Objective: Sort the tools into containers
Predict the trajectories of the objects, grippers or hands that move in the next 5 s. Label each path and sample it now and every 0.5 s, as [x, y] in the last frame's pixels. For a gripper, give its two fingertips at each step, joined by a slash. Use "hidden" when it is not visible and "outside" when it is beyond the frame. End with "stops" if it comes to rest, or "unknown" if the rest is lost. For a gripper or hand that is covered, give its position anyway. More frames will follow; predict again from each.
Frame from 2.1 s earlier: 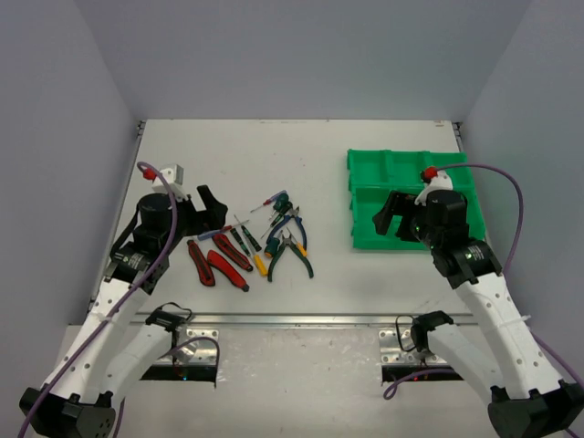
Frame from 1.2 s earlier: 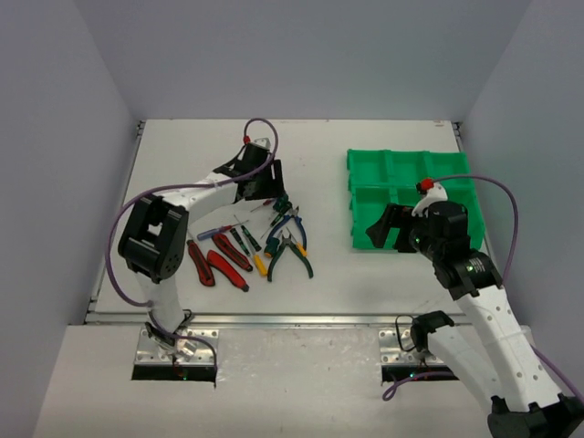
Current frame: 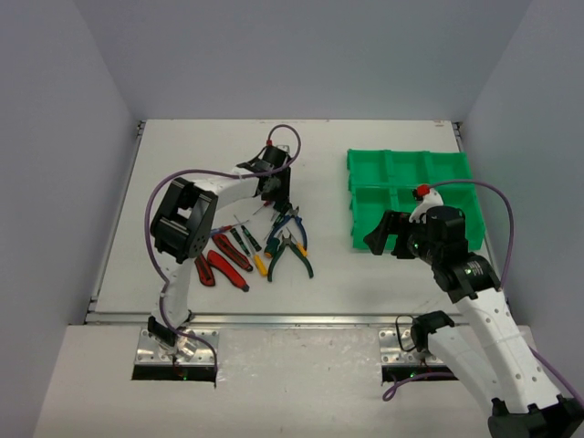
stubby green screwdriver: [278, 206] [285, 199] [305, 197] [329, 210] [346, 191] [368, 169] [372, 169] hidden [357, 167] stops
robot's left gripper: [280, 198]/[287, 199] [280, 195]/[287, 195] [313, 188]/[319, 187] [334, 196]/[338, 194] [287, 176]/[314, 170] [231, 198]/[265, 195] [230, 220]/[263, 220] [264, 234]/[279, 237] [268, 241]/[283, 243] [273, 241]/[278, 242] [271, 236]/[276, 237]
robot's right gripper: [366, 238]/[394, 239] [359, 237]/[386, 237] [331, 219]/[346, 215] [322, 212]/[324, 211] [335, 186]/[341, 186] [366, 163]/[372, 164] [358, 162]/[380, 164] [342, 195]/[370, 193] [340, 201]/[366, 199] [339, 200]/[365, 197] [334, 201]/[358, 197]

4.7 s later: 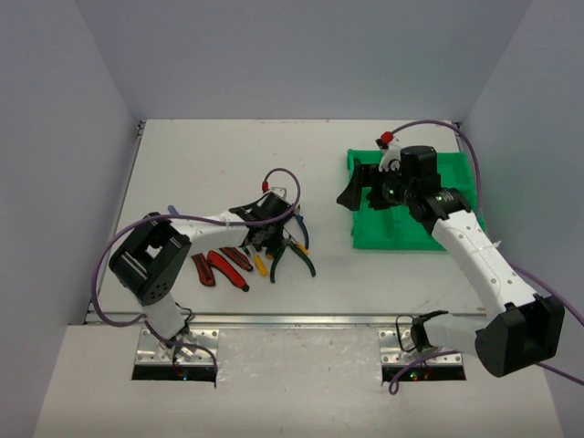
stubby green screwdriver with orange cap: [272, 246] [272, 239] [286, 225] [297, 219] [330, 195] [362, 175] [368, 171] stops
robot's left gripper: [273, 241]/[278, 242] [272, 231]/[276, 232] [279, 212]/[283, 212] [298, 216]/[300, 215] [275, 204]/[299, 197] [215, 197]/[249, 191] [195, 223]/[232, 222] [199, 228]/[233, 228] [259, 186]/[288, 189] [266, 192]/[282, 196] [270, 194]/[272, 194]
robot's right gripper: [339, 199]/[365, 196] [330, 204]/[352, 200] [300, 240]/[309, 231] [294, 234]/[301, 229] [298, 224]/[302, 223] [364, 166]/[373, 167] [360, 174]/[384, 175] [341, 198]/[367, 197] [337, 215]/[361, 210] [336, 215]/[359, 208] [332, 215]/[353, 208]

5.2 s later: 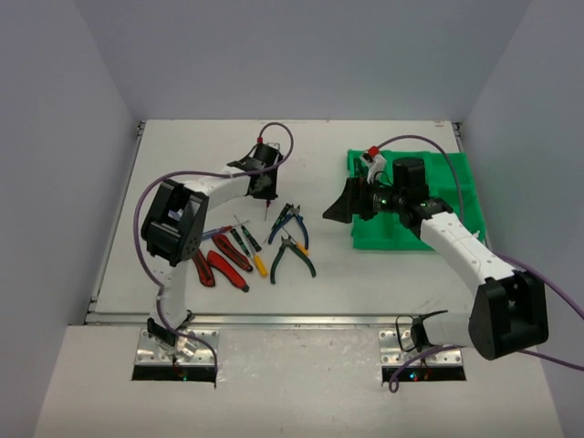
small blue and red screwdriver: [268, 199] [313, 225] [317, 227] [341, 211] [377, 187] [413, 164] hidden hidden [411, 173] [411, 173] hidden
blue and red screwdriver: [181, 221] [181, 221] [181, 221] [181, 221] [181, 221] [181, 221] hidden hidden [181, 221] [186, 220] [211, 191]
robot's left gripper: [269, 195]/[271, 195] [316, 219]/[316, 219] [320, 222]/[320, 223] [317, 214]/[324, 221] [243, 202]/[273, 205] [230, 227]/[260, 234] [227, 227]/[258, 233] [190, 225]/[220, 210] [167, 233]/[186, 214] [185, 222]/[186, 221] [216, 189]/[218, 187]
robot's right gripper: [324, 214]/[341, 210] [307, 202]/[316, 203] [312, 207]/[320, 208] [315, 208]/[316, 208] [402, 153]/[404, 154] [431, 147]/[433, 149] [408, 150]/[427, 162] [389, 168]/[414, 181] [366, 203]/[386, 216] [365, 199]/[385, 210] [317, 212]/[326, 215]

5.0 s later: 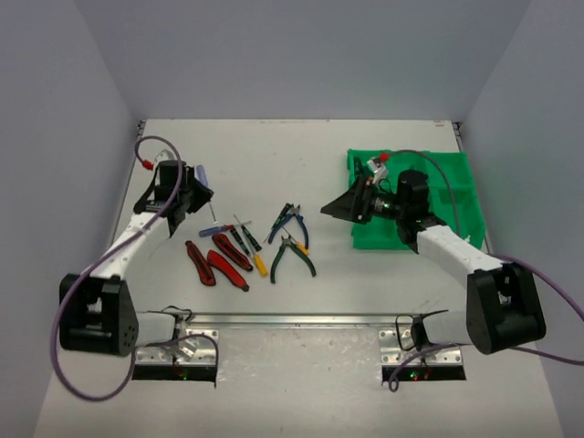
blue and red screwdriver: [205, 190] [290, 203] [294, 204] [356, 182] [423, 162] [412, 164] [406, 171] hidden hidden hidden hidden
robot's left gripper: [207, 195]/[209, 194] [288, 212]/[289, 212] [296, 218]/[297, 218] [223, 189]/[254, 187] [201, 209]/[235, 209] [203, 218]/[237, 218] [205, 203]/[240, 206] [200, 216]/[230, 217] [202, 236]/[219, 216] [206, 238]/[214, 222] [209, 227]/[210, 225]
robot's right gripper: [323, 210]/[332, 214] [300, 199]/[307, 199] [290, 203]/[292, 202] [369, 164]/[372, 165] [435, 146]/[438, 148] [412, 147]/[428, 158] [399, 141]/[424, 157] [357, 195]/[381, 202] [352, 199]/[374, 205] [351, 198]/[373, 204] [349, 198]/[369, 205]

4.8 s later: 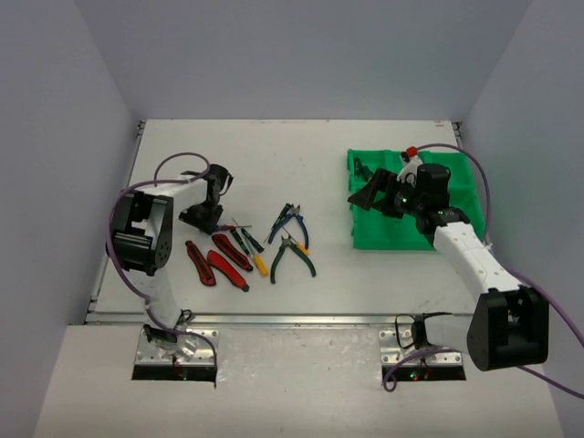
blue and red screwdriver: [220, 228] [220, 212] [267, 214] [324, 203] [395, 168] [416, 162] [411, 170] hidden [411, 170] stops
black and green precision screwdriver: [250, 238] [256, 257] stops
robot's left gripper: [209, 234]/[213, 227] [209, 214]/[210, 211] [293, 199]/[295, 198] [293, 205]/[307, 203] [227, 200]/[258, 196] [210, 228]/[243, 229] [211, 225]/[243, 227] [179, 227]/[213, 219] [168, 220]/[202, 208] [177, 220]/[212, 211] [183, 219]/[217, 212]
robot's right gripper: [350, 199]/[371, 205] [344, 198]/[362, 204] [293, 224]/[305, 220] [292, 222]/[293, 222] [400, 153]/[403, 155] [418, 154]/[421, 155] [400, 155]/[424, 167] [320, 173]/[348, 170] [284, 229]/[303, 224] [287, 230]/[291, 228] [284, 230]/[288, 228]

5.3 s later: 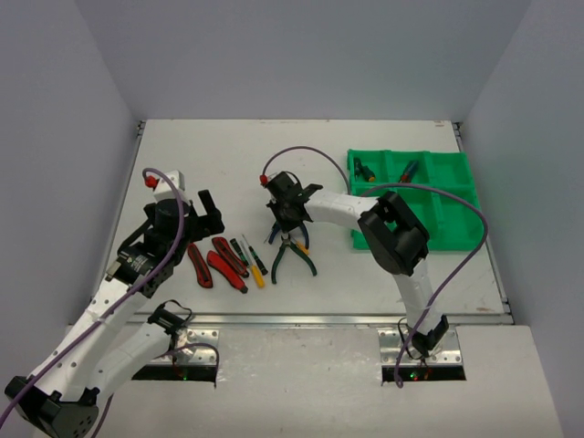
small orange screwdriver: [298, 245] [311, 257] [315, 261] [321, 269] [322, 271] [320, 269] [327, 264] [366, 218] [423, 155] hidden hidden
green-handled cutters: [291, 257] [289, 263] [288, 267] [291, 272] stops
black and green precision screwdriver: [256, 257] [254, 255] [253, 251] [254, 248] stops
robot's right gripper: [285, 228]/[285, 228] [296, 238]/[296, 238] [302, 247]/[305, 245] [314, 258]/[317, 256] [321, 261]/[326, 259] [321, 277]/[329, 273] [321, 272]/[321, 272] [367, 215]/[367, 215] [443, 146]/[443, 146] [443, 162]/[449, 163] [407, 161]/[427, 163]

